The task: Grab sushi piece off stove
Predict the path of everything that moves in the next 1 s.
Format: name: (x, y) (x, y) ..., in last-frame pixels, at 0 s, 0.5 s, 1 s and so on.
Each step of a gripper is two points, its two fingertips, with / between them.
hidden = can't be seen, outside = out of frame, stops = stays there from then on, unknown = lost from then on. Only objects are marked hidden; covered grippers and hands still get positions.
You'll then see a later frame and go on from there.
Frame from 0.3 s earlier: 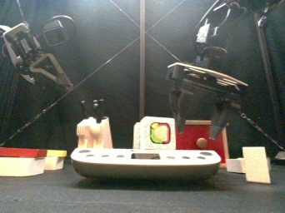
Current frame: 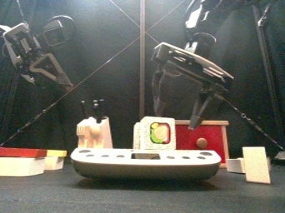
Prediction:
left gripper: (70, 91)/(73, 87) (63, 91)/(66, 88) (60, 92)/(64, 88)
right gripper: (158, 117)/(191, 129) (131, 116)/(171, 128) (126, 124)/(169, 135)

